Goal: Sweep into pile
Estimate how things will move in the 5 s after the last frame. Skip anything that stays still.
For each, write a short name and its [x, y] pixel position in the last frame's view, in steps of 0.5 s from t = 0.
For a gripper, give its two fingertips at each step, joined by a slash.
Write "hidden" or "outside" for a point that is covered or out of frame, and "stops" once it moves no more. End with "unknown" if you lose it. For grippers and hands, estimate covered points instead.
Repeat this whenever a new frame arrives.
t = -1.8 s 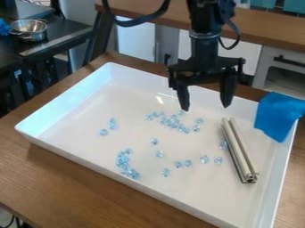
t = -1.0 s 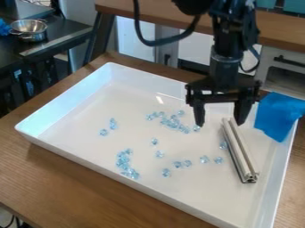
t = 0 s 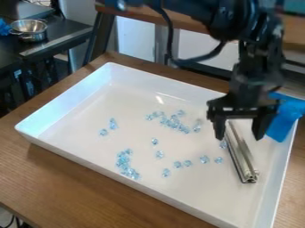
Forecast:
silver aluminium bar: [239, 150] [235, 152] [199, 149] [158, 149] [106, 142] [75, 132] [117, 122] [159, 112] [200, 125] [210, 130] [198, 128]
blue crystal beads: [157, 141] [157, 141] [151, 142] [143, 144] [113, 140] [113, 144] [114, 147] [114, 149] stops
white tray: [173, 140] [173, 140] [173, 140] [173, 140] [173, 141] [174, 146] [174, 148] stops
black robot gripper: [220, 140]/[257, 140] [223, 147]/[246, 147] [189, 146]/[208, 146] [149, 146]/[168, 145] [98, 139]/[117, 138] [67, 129]/[86, 129] [109, 119]/[127, 119] [151, 110]/[169, 108] [191, 122]/[210, 122] [200, 127]/[219, 127] [188, 125]/[207, 124]

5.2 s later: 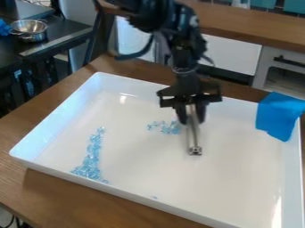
silver aluminium bar: [193, 127] [153, 126] [119, 127] [93, 135] [84, 147] [98, 148] [147, 129] [164, 145] [169, 165] [165, 173] [150, 169]
blue crystal beads: [113, 150] [106, 152] [96, 154] [88, 160] [81, 167] [78, 170] [83, 170] [83, 170] [83, 170] [83, 170] [80, 169]
black robot gripper: [183, 125]/[202, 123] [142, 125]/[158, 119] [104, 129]/[120, 120] [79, 139]/[95, 128] [68, 152]/[85, 140] [83, 150]/[100, 139] [134, 128]/[152, 121] [153, 141]/[172, 139] [161, 159]/[181, 160] [156, 167]/[177, 168] [142, 162]/[161, 165]

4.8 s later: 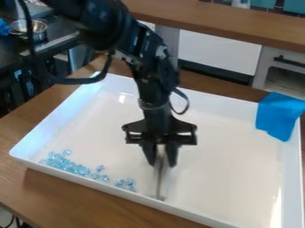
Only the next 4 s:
silver aluminium bar: [161, 172] [132, 165] [105, 158] [91, 149] [136, 132] [167, 119] [147, 121] [146, 117] [146, 114]
blue crystal beads: [83, 170] [76, 167] [67, 164] [54, 157] [56, 157] [57, 158] [57, 158] [60, 150] [62, 147]
white tray: [174, 149] [174, 149] [174, 149] [174, 150] [175, 150] [175, 151] [175, 151] [176, 146] [177, 143]
black robot gripper: [152, 166]/[172, 167] [126, 157]/[144, 161] [102, 148]/[119, 155] [89, 140]/[105, 146] [130, 128]/[147, 131] [158, 119]/[176, 118] [136, 120]/[153, 118] [136, 115]/[153, 113] [137, 113]/[153, 110]

